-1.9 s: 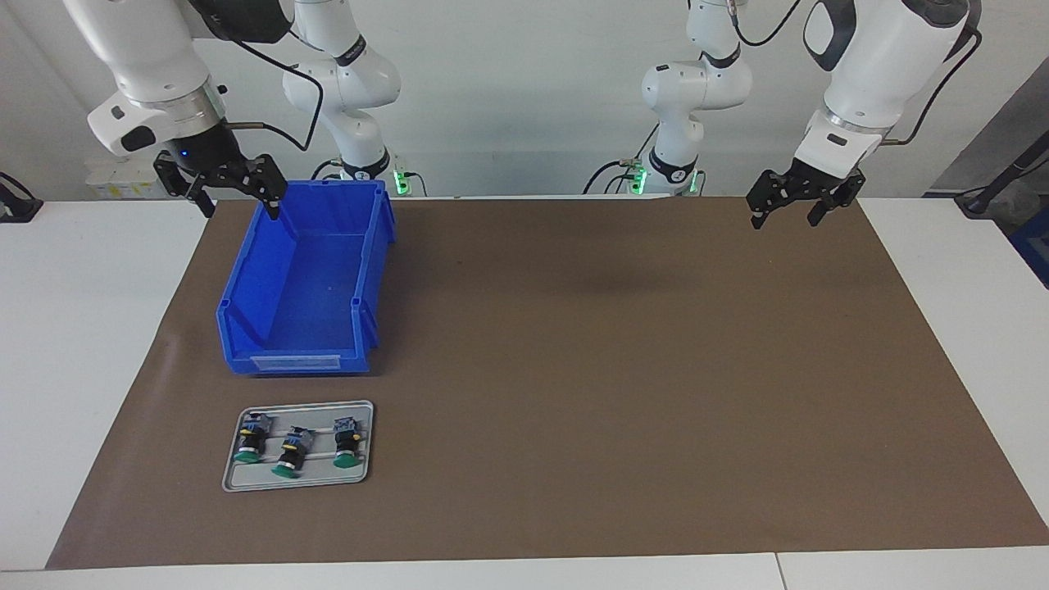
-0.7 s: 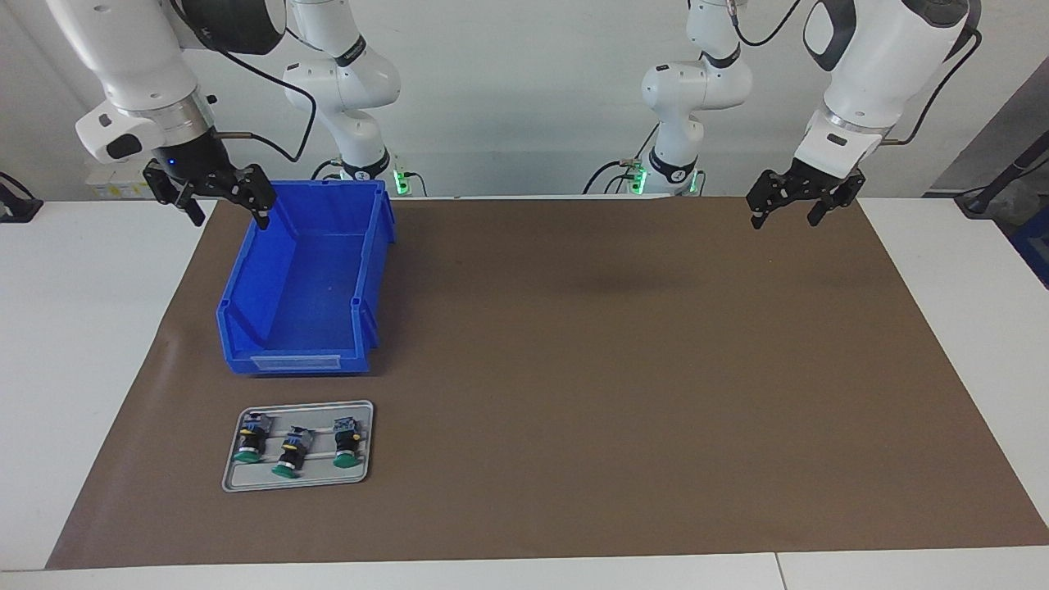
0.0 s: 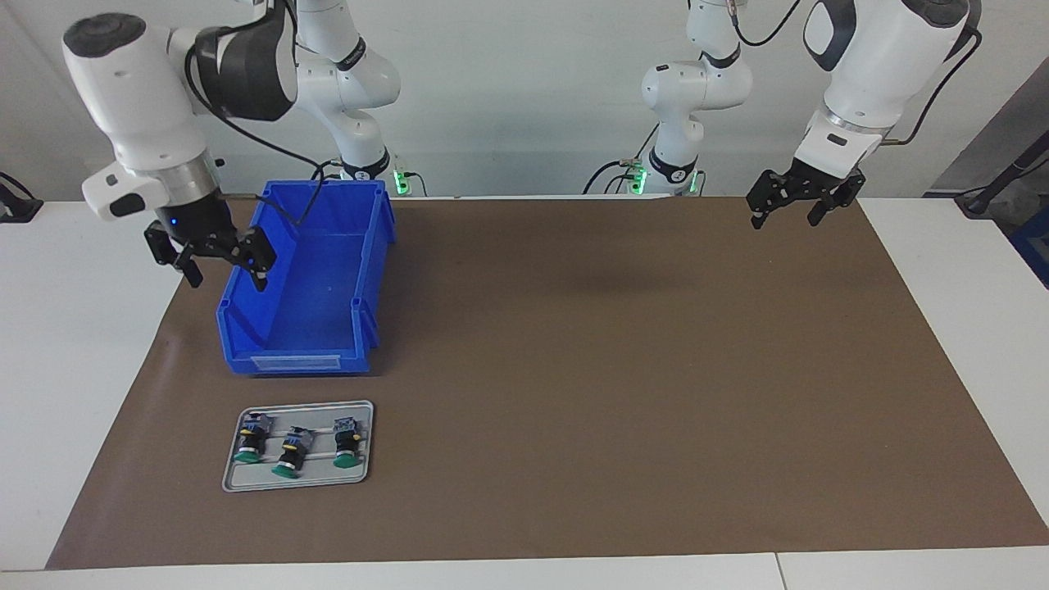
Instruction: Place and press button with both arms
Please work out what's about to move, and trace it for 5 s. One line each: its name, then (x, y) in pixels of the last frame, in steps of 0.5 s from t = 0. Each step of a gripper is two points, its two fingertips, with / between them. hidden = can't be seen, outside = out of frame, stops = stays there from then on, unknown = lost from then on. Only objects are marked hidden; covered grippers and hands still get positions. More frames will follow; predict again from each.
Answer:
green-capped push button: (293, 452) (293, 452) (293, 452) (287, 450) (276, 446) (277, 437) (392, 375) (478, 354) (537, 345) (559, 343) (559, 343)
robot's right gripper: (199, 263)/(260, 267) (232, 403)/(287, 409) (255, 447)/(303, 459) (266, 444)/(309, 456) (281, 448)/(298, 452) (273, 428)/(287, 436) (376, 370)/(383, 384) (515, 333)/(520, 346) (557, 337)/(559, 348) (560, 338)/(563, 352) (523, 322)/(542, 353)

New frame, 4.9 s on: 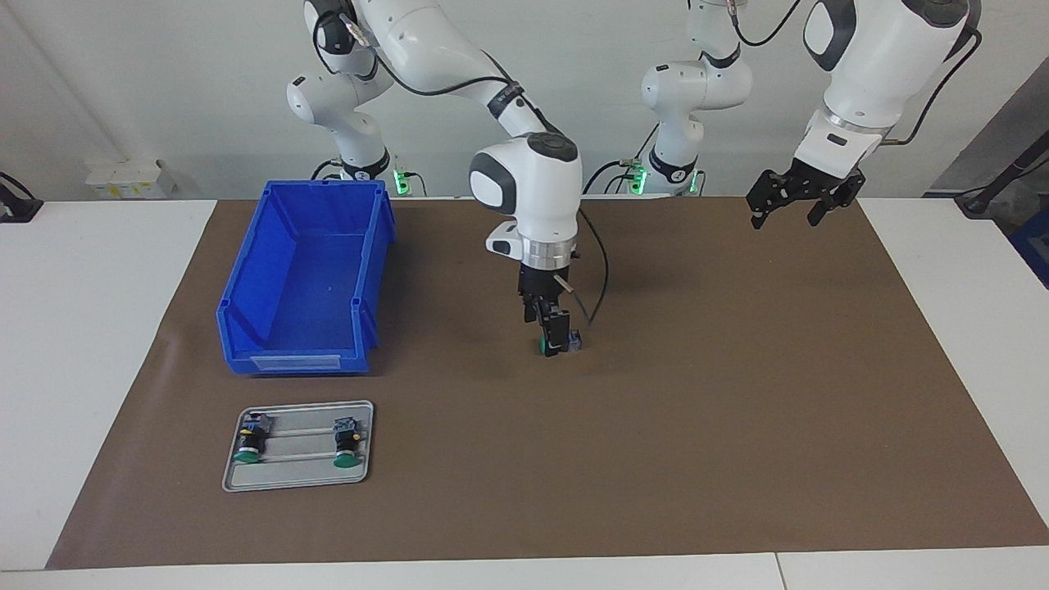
robot's left gripper: (759, 223)/(812, 219) (744, 222)/(798, 220) (674, 219)/(730, 230) (599, 228)/(643, 256) (543, 262)/(572, 295) (532, 292)/(552, 328) (534, 311)/(551, 346) (531, 321)/(548, 356) (532, 323)/(549, 357) (533, 327)/(548, 356) (534, 332)/(544, 353)
robot's right gripper: (539, 326)/(557, 357) (421, 296)/(450, 326) (324, 246)/(370, 264) (242, 234)/(291, 245) (188, 203)/(242, 210) (183, 196)/(242, 202) (198, 200)/(259, 205) (197, 200)/(257, 205) (200, 200)/(259, 204) stops

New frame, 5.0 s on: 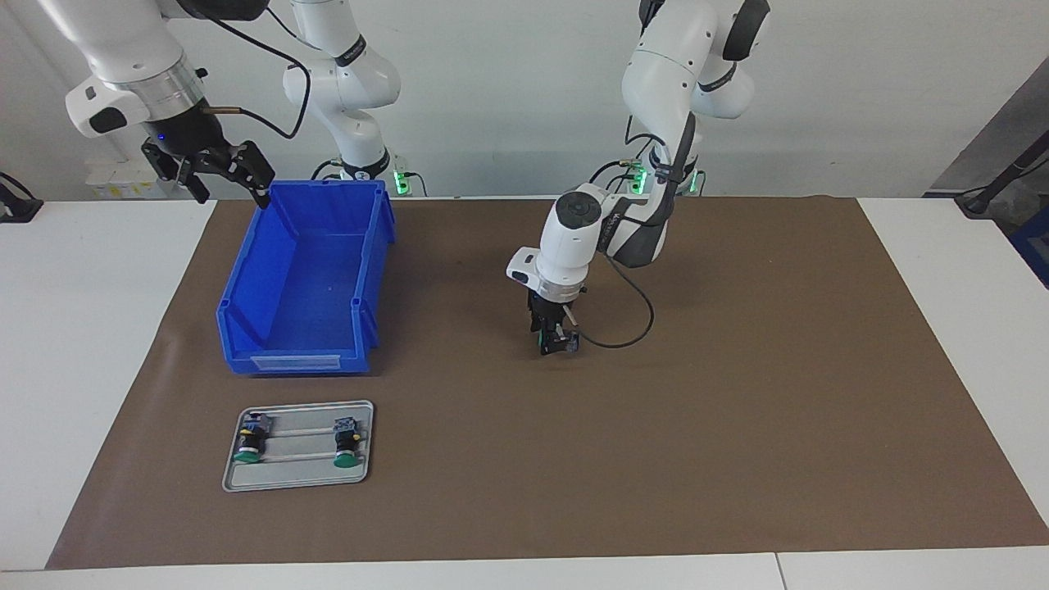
green-capped push button: (557, 343) (559, 343) (559, 343) (564, 347) (569, 345) (576, 334) (586, 324) (596, 311) (594, 300) stops
robot's left gripper: (534, 332)/(544, 353) (537, 339)/(545, 354) (537, 339)/(545, 355) (540, 347)/(552, 363) (548, 342)/(559, 360) (561, 330)/(571, 348) (569, 317)/(578, 335) (582, 303)/(591, 321) stops

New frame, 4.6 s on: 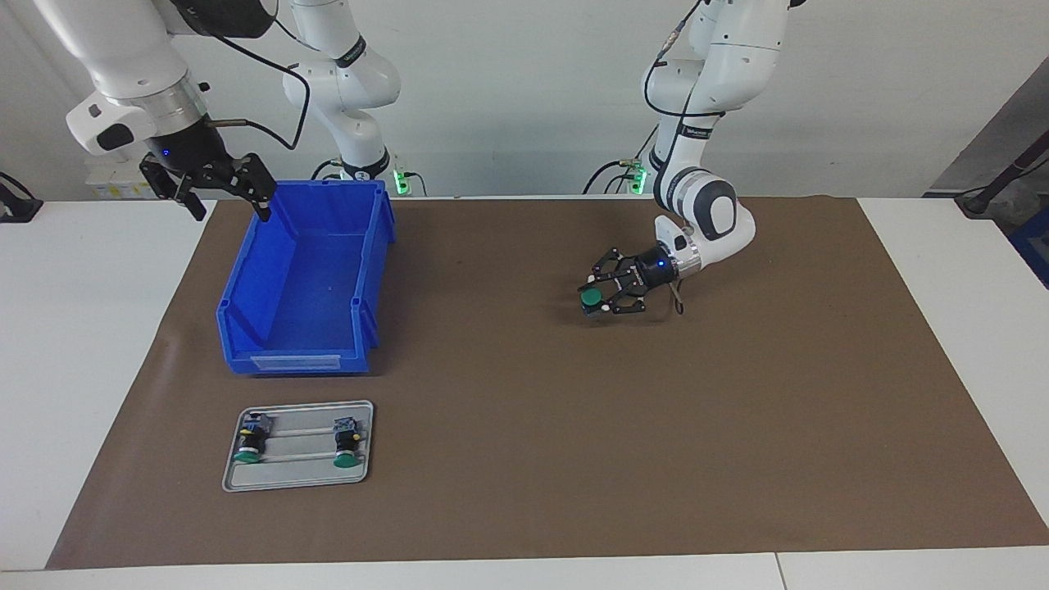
robot's left gripper: (580, 294)/(589, 311) (580, 299)/(589, 316) (580, 300)/(589, 317) (580, 300)/(589, 317) (581, 301)/(590, 318) (583, 300)/(593, 320) (592, 301)/(605, 325) (595, 311)/(615, 334) (565, 300)/(586, 324) (542, 281)/(558, 307) (541, 274)/(552, 295)

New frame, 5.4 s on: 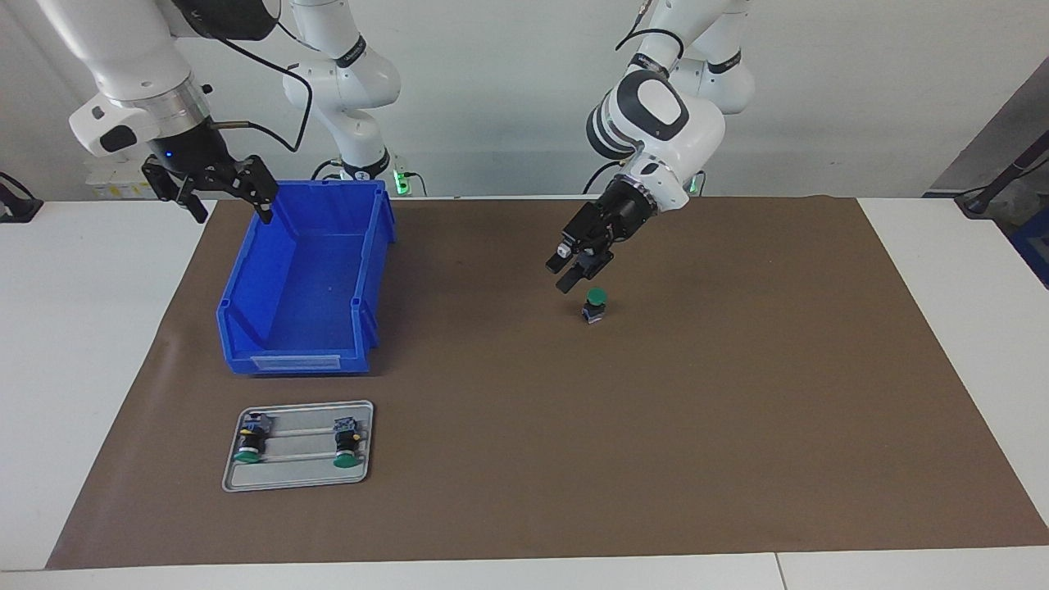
robot's left gripper: (554, 271)/(562, 290) (569, 264)/(569, 280) (608, 260)/(601, 275) (623, 250)/(627, 275) (601, 239)/(631, 272) (615, 237)/(629, 268) (641, 244)/(641, 271) (604, 238)/(637, 270) (593, 240)/(644, 264) (610, 214)/(659, 232) (623, 215)/(672, 224)

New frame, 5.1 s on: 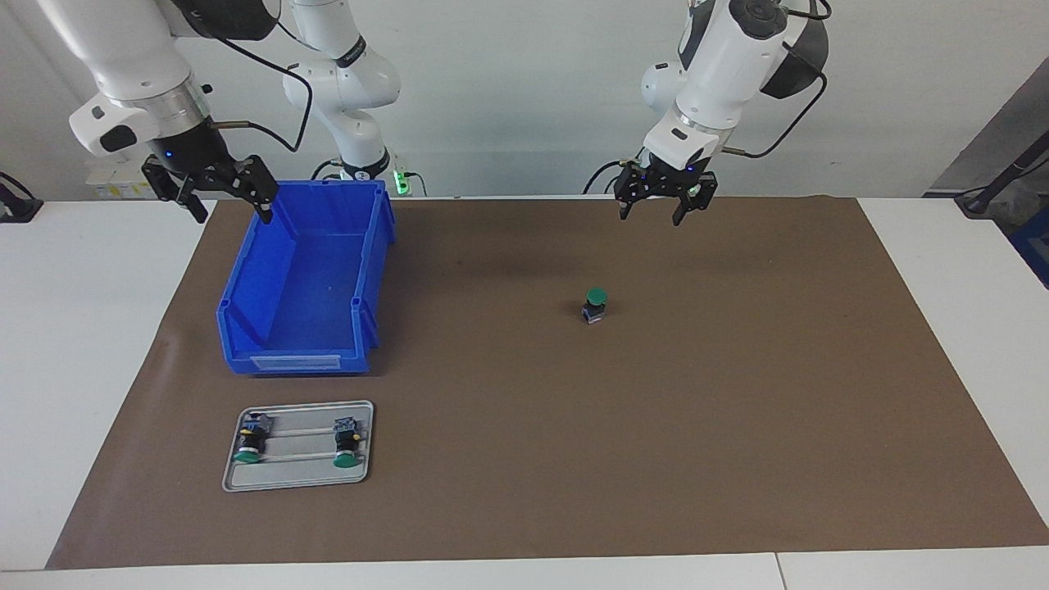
robot's left gripper: (625, 216)/(673, 221) (607, 223)/(632, 223) (593, 277)/(593, 277) (602, 292)/(602, 292) (600, 302)/(600, 302) (603, 309)/(603, 309) (603, 310)/(604, 310) (614, 304)/(614, 304) (665, 293)/(689, 289) (738, 266)/(784, 259) (741, 239)/(791, 233)
robot's right gripper: (205, 218)/(266, 219) (205, 218)/(266, 219) (205, 218)/(266, 219) (205, 218)/(266, 219) (205, 218)/(266, 219) (205, 218)/(266, 219) (205, 218)/(266, 219) (205, 218)/(266, 219) (205, 218)/(266, 219) (229, 219)/(290, 219) (409, 258)/(461, 265)

